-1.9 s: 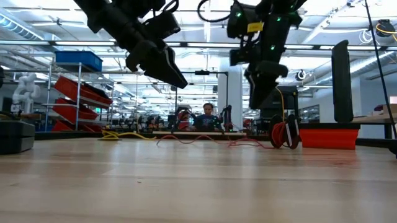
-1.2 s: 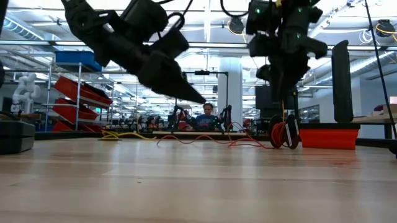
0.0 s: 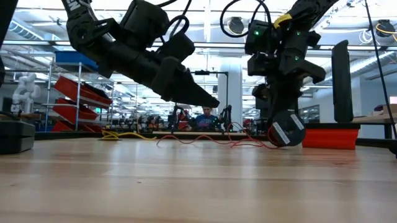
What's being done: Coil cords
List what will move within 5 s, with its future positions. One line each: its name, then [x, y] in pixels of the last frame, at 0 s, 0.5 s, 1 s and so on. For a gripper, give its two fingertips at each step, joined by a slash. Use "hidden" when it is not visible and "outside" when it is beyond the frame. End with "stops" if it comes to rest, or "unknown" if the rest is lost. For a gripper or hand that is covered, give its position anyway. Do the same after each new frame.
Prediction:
black spool of red wire: [287, 129] [266, 98] [250, 72] [247, 73] [244, 73] [243, 71] [241, 70] [235, 55] [229, 33] [229, 24] [231, 22]
red cord: [223, 138] [220, 136] [222, 131] [222, 131] [221, 130] [221, 130] [221, 130] [222, 127] [223, 123] [223, 119] [224, 118]
robot's left gripper: [216, 104]/[217, 105] [222, 80]/[226, 80] [232, 60]/[235, 55] [234, 61]/[237, 59] [234, 62]/[235, 61] [233, 65]/[234, 64] [231, 64]/[231, 64] [224, 53]/[224, 53] [217, 26]/[217, 26] [218, 18]/[218, 18] [220, 18]/[220, 18]
robot's right gripper: [271, 121]/[271, 121] [256, 87]/[256, 87] [242, 62]/[242, 62] [239, 61]/[239, 61] [236, 61]/[236, 61] [232, 58]/[232, 58] [232, 60]/[232, 60] [249, 35]/[249, 36] [236, 51]/[237, 52] [231, 49]/[232, 51] [226, 52]/[229, 53]

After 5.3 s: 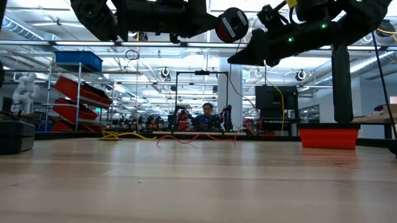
black spool of red wire: [232, 25] [232, 27] [233, 25] [234, 25] [228, 35] [223, 45] [217, 55] [216, 54] [216, 54] [216, 52] [218, 49]
robot's left gripper: [221, 22]/[221, 22] [221, 23]/[221, 23] [221, 22]/[221, 22] [222, 22]/[222, 22] [221, 30]/[221, 30] [214, 47]/[214, 47] [209, 47]/[209, 47] [210, 38]/[210, 38] [207, 43]/[207, 43] stops
robot's right gripper: [229, 61]/[231, 62] [235, 66]/[237, 66] [235, 59]/[237, 60] [233, 60]/[234, 61] [235, 65]/[236, 65] [243, 57]/[243, 57] [234, 46]/[234, 46] [238, 62]/[238, 62] [236, 47]/[236, 48] [234, 43]/[236, 44] [233, 45]/[234, 46]

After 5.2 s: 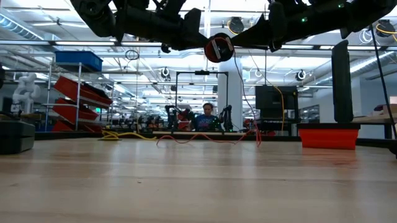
black spool of red wire: [219, 48] [220, 49] [221, 50] [222, 48] [225, 42] [225, 45] [223, 50] [223, 50] [226, 32] [204, 66] [208, 54]
robot's left gripper: [210, 43]/[210, 43] [212, 39]/[212, 39] [211, 46]/[211, 46] [213, 43]/[213, 43] [215, 37]/[215, 37] [215, 40]/[215, 40] [214, 44]/[214, 44] [214, 44]/[214, 44] [214, 29]/[214, 29] [197, 58]/[197, 58] [192, 65]/[192, 65]
robot's right gripper: [232, 41]/[233, 43] [230, 43]/[231, 44] [233, 39]/[234, 40] [234, 39]/[235, 40] [230, 50]/[231, 51] [228, 49]/[229, 49] [233, 48]/[233, 49] [233, 49]/[233, 49] [229, 74]/[229, 74] [247, 66]/[247, 66] [239, 38]/[239, 38]

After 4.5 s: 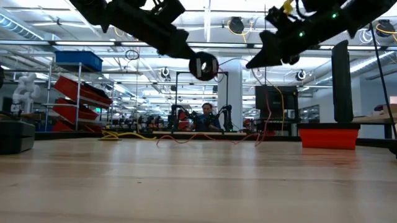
black spool of red wire: [204, 66] [208, 54] [213, 43] [210, 39] [207, 40] [209, 37] [210, 36] [207, 41] [196, 65] [193, 64] [191, 64]
red cord: [231, 121] [231, 121] [231, 121] [234, 124] [221, 124] [211, 121] [211, 119] [211, 120] [211, 122] [211, 118] [210, 115]
robot's left gripper: [197, 58]/[197, 58] [192, 65]/[192, 65] [201, 36]/[201, 36] [199, 38]/[199, 38] [198, 38]/[198, 38] [200, 33]/[200, 33] [201, 32]/[201, 32] [202, 31]/[202, 31] [187, 60]/[187, 60] [197, 52]/[197, 52] [187, 57]/[187, 57]
robot's right gripper: [247, 66]/[247, 66] [239, 38]/[239, 38] [229, 58]/[229, 58] [261, 81]/[261, 81] [263, 73]/[264, 75] [229, 56]/[232, 58] [216, 61]/[219, 61] [212, 56]/[213, 56] [216, 55]/[216, 55] [203, 72]/[203, 72] [221, 68]/[221, 68]

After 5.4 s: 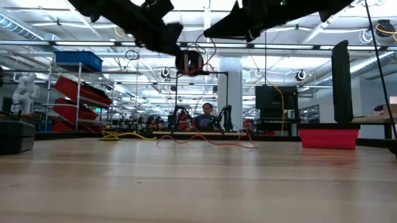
black spool of red wire: [189, 63] [188, 67] [187, 71] [194, 63] [208, 37] [205, 43] [202, 49] [210, 25] [205, 14] [204, 12] [205, 11]
red cord: [209, 112] [214, 118] [219, 124] [213, 129] [216, 124] [216, 125] [216, 126] [218, 117] [221, 112] [219, 111] [217, 110]
robot's left gripper: [183, 55]/[183, 55] [198, 38]/[198, 38] [181, 62]/[181, 62] [188, 54]/[188, 54] [199, 32]/[199, 32] [200, 29]/[200, 29] [194, 43]/[194, 43] [201, 20]/[201, 20] [194, 11]/[194, 11] [194, 8]/[194, 8] [195, 6]/[195, 6]
robot's right gripper: [206, 34]/[206, 34] [224, 81]/[224, 81] [241, 77]/[242, 76] [231, 66]/[234, 65] [207, 66]/[211, 66] [209, 67]/[210, 66] [216, 77]/[217, 77] [205, 65]/[209, 66] [217, 55]/[220, 57] [220, 40]/[222, 43] [214, 44]/[217, 46]

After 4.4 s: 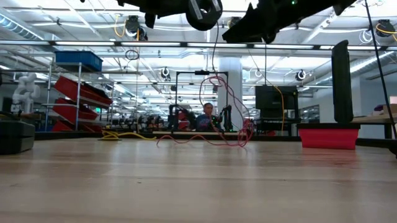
black spool of red wire: [204, 12] [205, 11] [202, 17] [197, 37] [201, 42] [200, 46] [196, 43] [197, 52] [188, 64] [190, 51] [192, 49]
red cord: [220, 111] [218, 110] [217, 110] [215, 106] [216, 110] [216, 116] [213, 112] [216, 115] [218, 106] [213, 109] [216, 123]
robot's left gripper: [194, 8]/[194, 8] [195, 6]/[195, 6] [195, 7]/[195, 7] [182, 38]/[182, 38] [198, 36]/[198, 36] [191, 42]/[191, 42] [183, 41]/[183, 41] [200, 29]/[200, 29] [177, 61]/[177, 61] [185, 40]/[185, 40] [185, 41]/[185, 41]
robot's right gripper: [224, 38]/[226, 41] [214, 45]/[217, 47] [214, 42]/[215, 42] [213, 33]/[213, 33] [208, 45]/[208, 45] [227, 68]/[227, 68] [209, 35]/[209, 35] [223, 78]/[223, 78] [214, 39]/[214, 39] [209, 37]/[209, 37] [216, 74]/[216, 74]

